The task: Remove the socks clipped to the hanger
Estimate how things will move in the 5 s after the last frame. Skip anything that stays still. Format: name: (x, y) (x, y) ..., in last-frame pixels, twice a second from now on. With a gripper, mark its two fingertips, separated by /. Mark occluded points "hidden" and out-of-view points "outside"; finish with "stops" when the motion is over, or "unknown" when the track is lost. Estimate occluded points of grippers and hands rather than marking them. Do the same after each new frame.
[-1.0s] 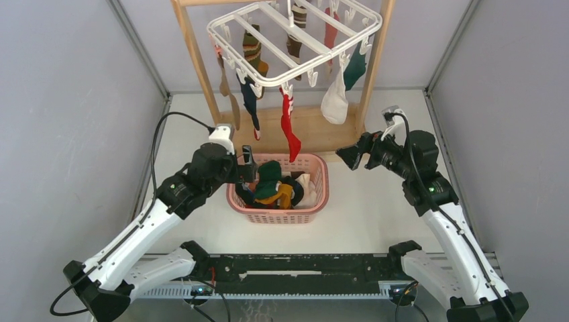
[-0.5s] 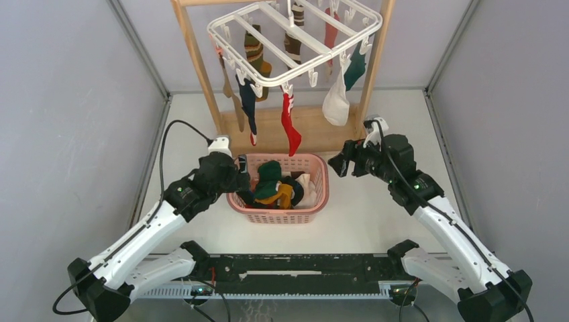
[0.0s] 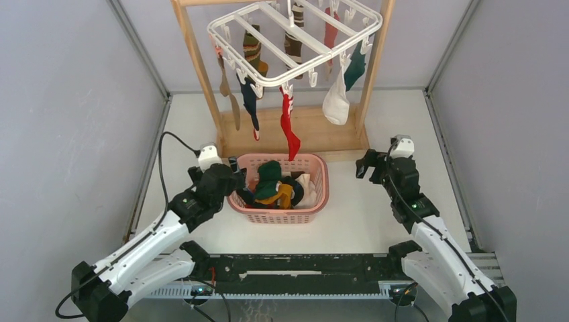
pink laundry basket with socks: (277, 187) (265, 175) (257, 172) (257, 172) (256, 173) (260, 172) (272, 172) stops
robot's left gripper: (212, 179)/(237, 172) (195, 169)/(219, 160) (193, 164)/(217, 156) (200, 155)/(226, 152) (158, 167)/(182, 152) (172, 171)/(195, 161) (195, 159)/(218, 156) (182, 160)/(207, 155) stops
robot's right gripper: (358, 161)/(382, 164) (381, 161)/(404, 169) (387, 156)/(409, 166) (387, 154)/(410, 163) (385, 155)/(408, 164) (385, 154)/(407, 163) (387, 154)/(410, 163) (391, 154)/(414, 162) (382, 156)/(405, 162) (375, 151)/(398, 154) (373, 153)/(396, 156)

